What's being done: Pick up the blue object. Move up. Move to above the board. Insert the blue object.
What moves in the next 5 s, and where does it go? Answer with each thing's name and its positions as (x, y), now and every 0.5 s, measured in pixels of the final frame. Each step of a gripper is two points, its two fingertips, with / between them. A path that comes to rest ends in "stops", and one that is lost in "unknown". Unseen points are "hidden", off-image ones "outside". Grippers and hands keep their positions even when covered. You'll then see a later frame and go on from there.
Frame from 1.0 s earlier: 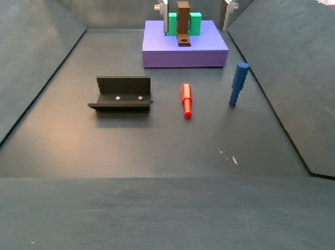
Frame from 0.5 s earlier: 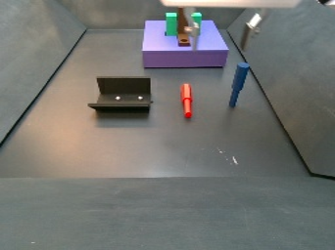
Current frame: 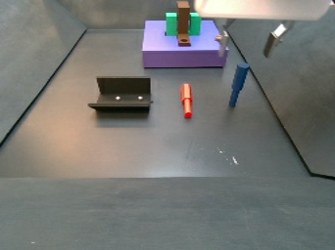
blue cylindrical peg: (239, 84) (239, 84) (241, 84) (244, 85) (245, 84) (245, 84) (251, 65) (271, 9) hidden hidden hidden
gripper: (221, 54)/(264, 55) (223, 64)/(264, 66) (223, 76)/(262, 78) (234, 76)/(251, 77) (232, 75)/(249, 76) (236, 77)/(253, 78) (239, 59)/(258, 60) outside outside outside outside

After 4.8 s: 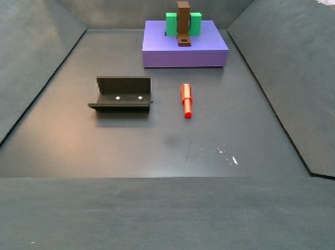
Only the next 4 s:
blue cylindrical peg: hidden hidden hidden hidden hidden (181, 5) (181, 8) (181, 11) (182, 15)
gripper: outside outside outside outside outside outside outside (174, 3)/(185, 2) (173, 11)/(184, 10)

